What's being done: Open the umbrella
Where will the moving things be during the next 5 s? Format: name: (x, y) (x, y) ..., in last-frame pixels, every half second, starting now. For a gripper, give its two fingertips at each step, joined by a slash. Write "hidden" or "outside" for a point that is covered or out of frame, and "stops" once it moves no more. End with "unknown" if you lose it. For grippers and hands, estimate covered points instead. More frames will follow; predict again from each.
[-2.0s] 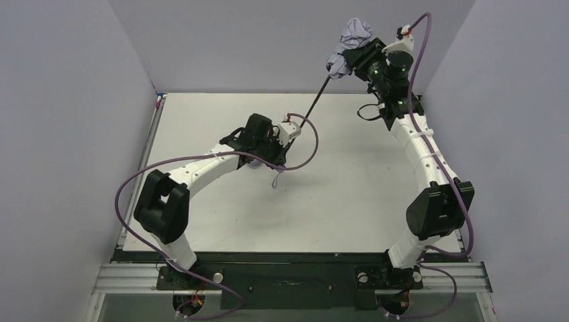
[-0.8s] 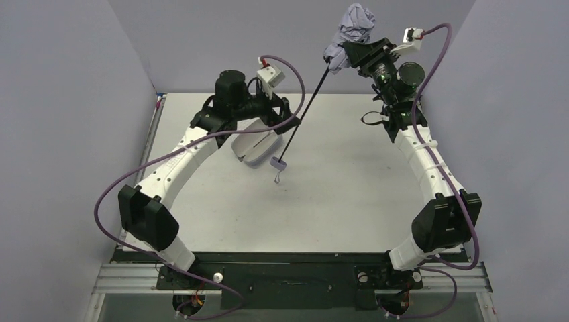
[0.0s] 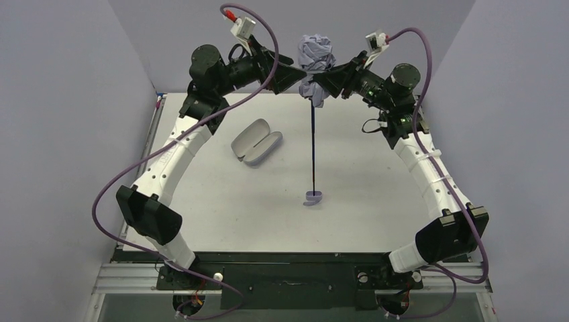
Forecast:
lavender folding umbrella with black lining: (315, 82) (301, 97) (301, 100) (298, 104) (298, 106) (299, 107) (303, 101) (305, 105) (297, 116) (288, 129) (285, 137)
robot's left gripper: (293, 61)/(306, 71) (300, 63)/(309, 67) (299, 66)/(302, 67) (286, 68)/(289, 65) (282, 72)/(285, 68) (285, 74)/(287, 70) (280, 80)/(290, 65) (237, 61)/(255, 63) (276, 103)/(279, 124) (276, 124)/(276, 130) (273, 131)/(271, 144)
robot's right gripper: (314, 75)/(318, 72) (297, 90)/(300, 86) (298, 81)/(312, 72) (291, 107)/(310, 91) (289, 105)/(308, 86) (289, 115)/(304, 97) (293, 111)/(299, 103) (301, 114)/(306, 108) (290, 131)/(293, 126) (284, 150)/(287, 143) (282, 155)/(284, 147)

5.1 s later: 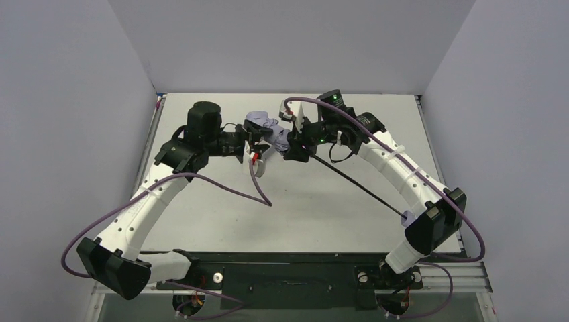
lavender folding umbrella with black lining: (284, 138) (284, 135) (285, 136) (284, 140) (284, 136) (283, 133) (281, 134) (281, 136) (282, 132) (273, 109) (289, 105)
robot's left gripper: (272, 133)/(271, 145) (274, 135)/(274, 135) (277, 120)/(277, 120) (266, 104)/(271, 116) (236, 88)/(251, 112) (269, 116)/(268, 146) (279, 116)/(275, 142) (286, 131)/(284, 138) (274, 136)/(274, 138) (264, 107)/(266, 109) (290, 103)/(291, 105)
robot's right gripper: (282, 157)/(284, 149) (285, 155)/(287, 147) (289, 153)/(290, 144) (287, 159)/(288, 150) (293, 146)/(296, 138) (287, 148)/(290, 142) (285, 151)/(287, 146) (285, 154)/(288, 147) (291, 96)/(301, 85) (320, 71)/(335, 66) (306, 61)/(321, 58)

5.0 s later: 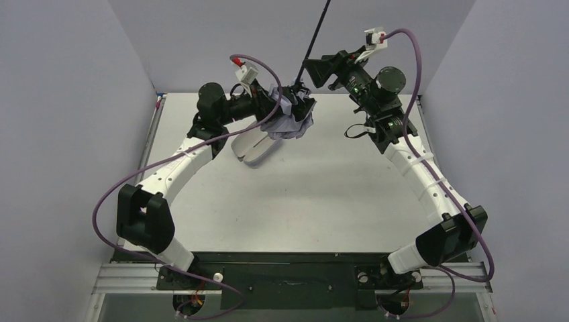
lavender folding umbrella with black lining: (291, 105) (303, 109) (323, 114) (329, 125) (341, 122) (320, 139) (310, 160) (307, 163) stops
robot's left gripper: (291, 104)/(292, 106) (297, 109)/(298, 111) (266, 96)/(278, 105) (234, 103)/(252, 106) (232, 101)/(251, 107) (249, 103)/(265, 118) (290, 128)/(298, 141) (313, 123)/(316, 129) (318, 127)/(319, 128) (311, 135)/(312, 136) (311, 139)/(312, 140)
robot's right gripper: (304, 60)/(319, 57) (300, 55)/(301, 55) (318, 62)/(319, 62) (322, 77)/(323, 77) (334, 74)/(335, 73) (324, 76)/(325, 76) (311, 100)/(312, 99) (309, 101)/(309, 101) (308, 104)/(309, 104) (307, 110)/(308, 110) (307, 115)/(307, 115)

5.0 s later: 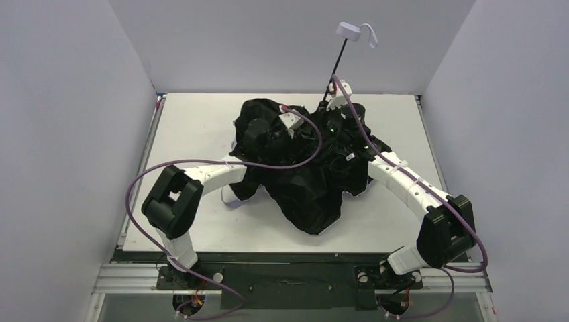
lavender folding umbrella with black lining: (304, 160) (304, 159) (307, 163) (312, 170) (315, 175) (315, 174) (315, 175) (310, 181) (309, 182) (310, 182) (314, 180)
robot's left gripper: (311, 139)/(312, 140) (310, 138)/(311, 140) (310, 141)/(311, 144) (318, 156)/(319, 157) (313, 154)/(314, 155) (310, 155)/(312, 157) (311, 155)/(313, 157) (299, 161)/(307, 173) (293, 165)/(300, 176) (310, 148)/(316, 155) (317, 150)/(319, 152)
robot's right gripper: (307, 115)/(308, 115) (307, 113)/(308, 113) (307, 115)/(308, 115) (312, 128)/(313, 128) (324, 87)/(325, 87) (323, 89)/(331, 86) (308, 101)/(317, 96) (309, 98)/(309, 98) stops

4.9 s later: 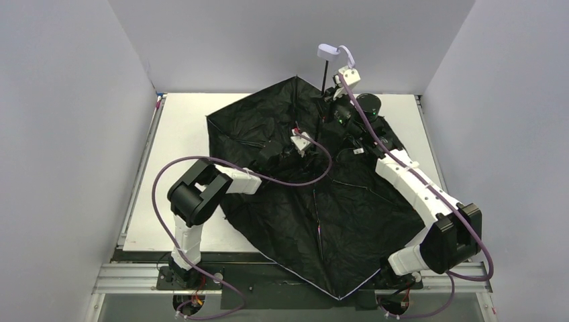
lavender folding umbrella with black lining: (313, 181) (318, 179) (313, 185) (314, 182) (313, 178) (287, 152) (263, 87) (260, 61) (260, 55) (268, 57) (269, 57)
robot's left gripper: (316, 150)/(318, 152) (321, 146)/(323, 149) (316, 157)/(318, 159) (318, 157)/(320, 159) (321, 155)/(321, 156) (312, 129)/(313, 130) (292, 62)/(292, 63) (273, 48)/(273, 49) (266, 49)/(266, 49) (267, 57)/(267, 58) (266, 54)/(266, 55)
robot's right gripper: (312, 97)/(312, 97) (316, 92)/(316, 92) (313, 103)/(314, 103) (314, 103)/(314, 103) (323, 105)/(324, 105) (333, 133)/(354, 120) (355, 150)/(378, 145) (352, 121)/(373, 115) (309, 147)/(320, 136) (307, 184)/(308, 181) (312, 198)/(312, 198)

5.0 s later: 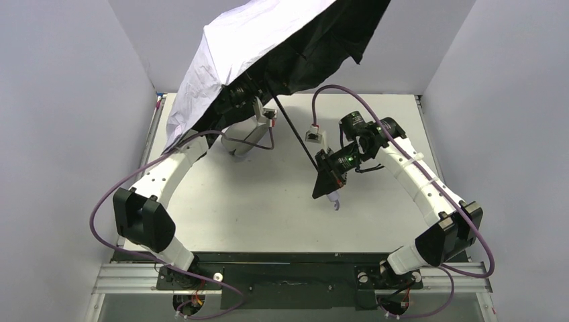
lavender folding umbrella with black lining: (269, 57) (272, 57) (266, 58) (261, 56) (252, 61) (259, 56) (292, 39) (345, 22) (389, 23) (399, 28) (391, 28)
robot's left gripper: (266, 55)/(266, 55) (268, 51)/(268, 52) (269, 35)/(268, 36) (265, 25)/(265, 26) (260, 33)/(260, 34) (260, 27)/(259, 34) (270, 30)/(267, 42) (267, 47)/(267, 65) (311, 64)/(324, 89) (349, 83)/(362, 92) (368, 97)/(373, 98)
robot's right gripper: (313, 198)/(313, 198) (320, 194)/(320, 194) (320, 182)/(320, 182) (319, 171)/(319, 171) (319, 169)/(319, 169) (317, 175)/(317, 175) (306, 141)/(306, 141) (324, 128)/(324, 128) (338, 134)/(338, 134) (341, 142)/(342, 142) (343, 145)/(343, 145)

